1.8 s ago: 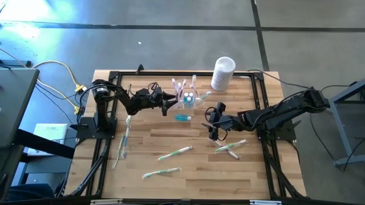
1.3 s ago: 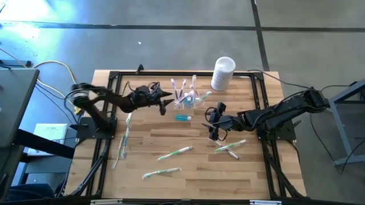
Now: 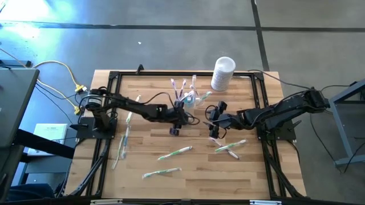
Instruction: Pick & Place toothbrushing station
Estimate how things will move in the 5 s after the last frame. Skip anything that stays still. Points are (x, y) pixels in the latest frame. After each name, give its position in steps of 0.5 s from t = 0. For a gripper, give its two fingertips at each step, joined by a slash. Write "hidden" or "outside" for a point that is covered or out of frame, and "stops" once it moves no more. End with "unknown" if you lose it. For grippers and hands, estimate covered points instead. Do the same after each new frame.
robot's left gripper: (187, 115)/(186, 121) (185, 115)/(184, 121) (184, 116)/(184, 122) (184, 119)/(183, 122) (196, 110)/(196, 110) (193, 111)/(193, 111) (181, 114)/(181, 114) (163, 113)/(163, 113) stops
robot's right gripper: (203, 122)/(206, 113) (203, 121)/(206, 112) (203, 121)/(206, 113) (203, 121)/(206, 113) (203, 122)/(206, 113) (205, 124)/(207, 115) (215, 126)/(217, 118) (215, 119)/(218, 111) (211, 115)/(213, 108) (208, 115)/(210, 108) (209, 114)/(210, 111)

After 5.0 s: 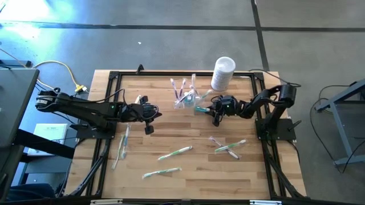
small teal mouthwash bottle: (202, 109) (201, 107) (199, 105) (198, 103) hidden hidden hidden hidden hidden hidden hidden
robot's left gripper: (162, 114)/(162, 114) (161, 114)/(161, 114) (159, 116)/(159, 116) (157, 123)/(157, 123) (157, 125)/(157, 125) stops
robot's right gripper: (209, 114)/(210, 111) (210, 118)/(211, 115) (206, 111)/(207, 109) (202, 106)/(203, 103) (204, 102)/(204, 99) (204, 101)/(204, 98) (203, 101)/(204, 98) (203, 102)/(204, 99) (203, 102)/(203, 98) (201, 102)/(202, 95) (197, 100)/(198, 94)

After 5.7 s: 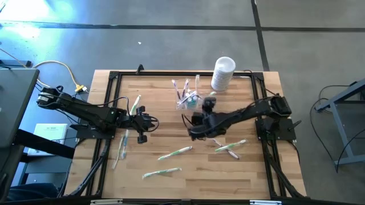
wrapped purple toothbrush: (224, 148) (224, 148) (224, 148) (224, 148) (222, 145) (214, 135) (207, 124) (198, 105) (197, 94) stops
wrapped green toothbrush: (230, 146) (230, 146) (230, 146) (230, 146) (229, 142) (224, 133) (220, 123) (217, 107) stops
robot's right gripper: (204, 107)/(205, 101) (216, 140)/(218, 133) (225, 148)/(227, 142) (218, 145)/(220, 139) (214, 143)/(216, 138) (212, 137)/(212, 136) (198, 121)/(198, 121) (188, 104)/(188, 103) (189, 84)/(189, 83) (194, 82)/(194, 81) (195, 84)/(196, 83)

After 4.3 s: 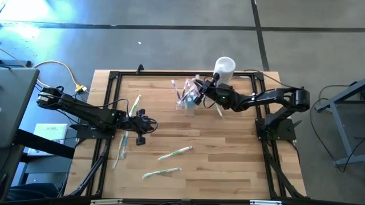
robot's left gripper: (154, 129)/(154, 129) (155, 129)/(155, 129) (155, 129)/(155, 129) (155, 129)/(155, 129) (148, 117)/(148, 117) (144, 113)/(144, 113) (137, 110)/(140, 114) (128, 107)/(132, 110) (126, 111)/(130, 114) (127, 114)/(130, 118) (143, 116)/(144, 120)
robot's right gripper: (194, 81)/(194, 80) (195, 84)/(196, 83) (194, 85)/(196, 84) (197, 84)/(203, 78) (196, 101)/(201, 94) (198, 111)/(202, 104) stops

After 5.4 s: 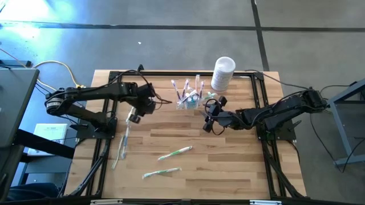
wrapped green toothbrush: (133, 109) (133, 109) (133, 109) (133, 109) (133, 109) (133, 111) (136, 112) (137, 112) (143, 109) (151, 109) (151, 112)
robot's left gripper: (150, 108)/(148, 112) (156, 91)/(152, 94) (130, 99)/(125, 101) (131, 107)/(126, 109) (134, 110)/(130, 111) (133, 115)/(128, 116) (135, 117)/(131, 120) (135, 116)/(132, 120) (135, 116)/(133, 120) (153, 113)/(154, 114) (155, 112)/(155, 113)

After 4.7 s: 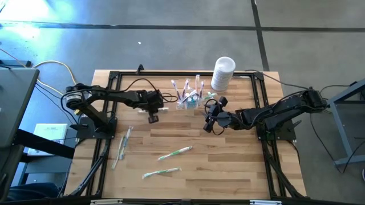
wrapped green toothbrush: (153, 110) (150, 113) (151, 113) (160, 108) (163, 99) (170, 92) (179, 91) (179, 94) stops
robot's left gripper: (155, 114)/(155, 114) (154, 112)/(154, 112) (155, 113)/(155, 113) (164, 106)/(164, 106) (160, 96)/(160, 96) (171, 89)/(171, 89) (180, 88)/(180, 88) (182, 96)/(182, 96) (181, 101)/(181, 101) (181, 98)/(181, 101) (173, 116)/(172, 120)

